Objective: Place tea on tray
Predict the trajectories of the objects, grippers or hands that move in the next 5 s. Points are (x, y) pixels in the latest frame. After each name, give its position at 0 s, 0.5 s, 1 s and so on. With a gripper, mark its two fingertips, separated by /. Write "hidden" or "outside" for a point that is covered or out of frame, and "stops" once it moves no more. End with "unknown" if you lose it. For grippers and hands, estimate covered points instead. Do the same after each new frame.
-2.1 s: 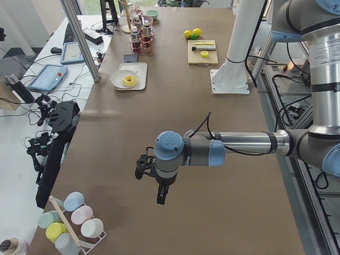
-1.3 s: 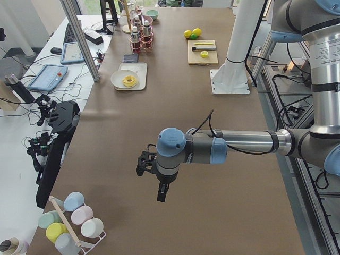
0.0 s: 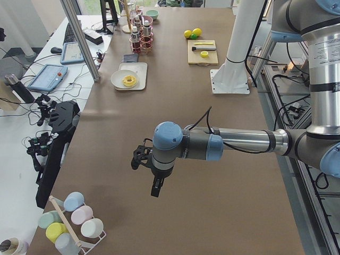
robot's left gripper: (156, 193)/(162, 174) (155, 193)/(162, 173) (148, 184)/(158, 166) (137, 171)/(149, 155) (135, 166)/(148, 151) stops
robot's right gripper: (180, 5)/(180, 1) (178, 5)/(178, 1) (173, 2)/outside (166, 3)/outside (156, 13)/(157, 7) (148, 21)/(150, 16) (145, 24)/(147, 20) (145, 26)/(146, 21) stops

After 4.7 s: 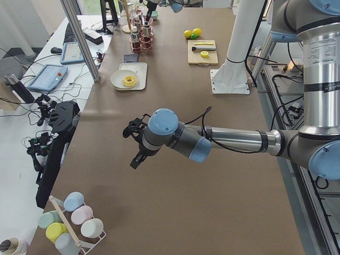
tea bottle with white cap: (147, 34) (147, 28) (146, 22) (147, 17) (154, 33) (162, 49) (168, 61) (174, 72) (173, 73) stops
robot's left gripper: (135, 165)/(149, 150) (136, 164)/(149, 150) (137, 163)/(150, 148) (137, 163)/(150, 148) (138, 162)/(151, 147) (138, 161)/(151, 146) (139, 160)/(152, 145) (140, 160)/(152, 145) (140, 160)/(152, 145) (140, 160)/(152, 145) (136, 152)/(148, 137)
robot's right gripper: (147, 26)/(147, 24) (146, 22)/(146, 21) (145, 13)/(146, 11) (145, 5)/(146, 4) (151, 18)/(151, 16) (161, 39)/(162, 37) (169, 57)/(170, 54) (173, 62)/(173, 60) (172, 65)/(173, 62) (172, 66)/(173, 60) (167, 58)/(169, 51)

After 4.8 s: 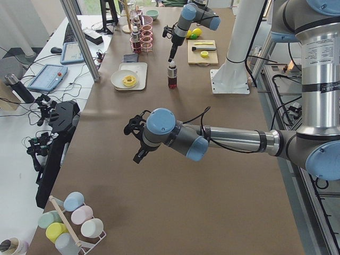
robot's left gripper: (139, 159)/(151, 144) (132, 133)/(144, 119) (140, 100)/(148, 87) (154, 84)/(159, 73) (170, 67)/(174, 58) (174, 66)/(177, 57) (171, 68)/(173, 60) (172, 68)/(174, 61) (172, 66)/(174, 61) (171, 66)/(172, 61) (170, 66)/(172, 62)
robot's right gripper: (170, 63)/(172, 56) (165, 49)/(167, 42) (162, 40)/(162, 33) (163, 30)/(161, 25) (167, 20)/(166, 15) (170, 14)/(170, 10) stops

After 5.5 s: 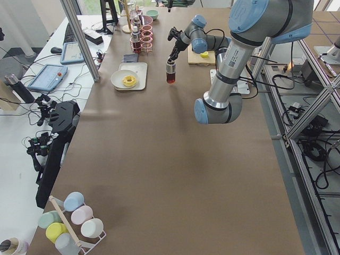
tea bottle with white cap: (171, 71) (162, 60) (147, 51) (139, 51) (137, 53) (135, 54) (134, 56) (134, 57) stops
robot's left gripper: (169, 62)/(170, 59) (159, 49)/(160, 46) (143, 39)/(144, 37) (134, 41)/(135, 38) (131, 44)/(131, 42) (131, 45)/(131, 42) (131, 46)/(132, 44) (130, 48)/(131, 45) (126, 46)/(129, 38) (127, 63)/(133, 55) (120, 105)/(131, 98)
robot's right gripper: (170, 14)/(169, 10) (171, 12)/(171, 8) (175, 11)/(175, 6) (177, 10)/(177, 5) stops

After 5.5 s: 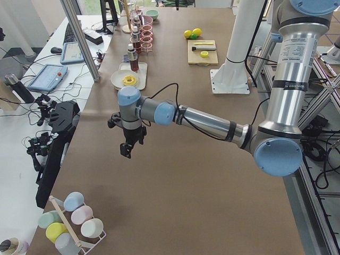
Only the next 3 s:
robot's left gripper: (129, 157)/(140, 144) (146, 189)/(153, 172) (154, 197)/(160, 178) (155, 198)/(161, 179) (155, 198)/(161, 179) (156, 199)/(162, 180) (159, 201)/(164, 182)

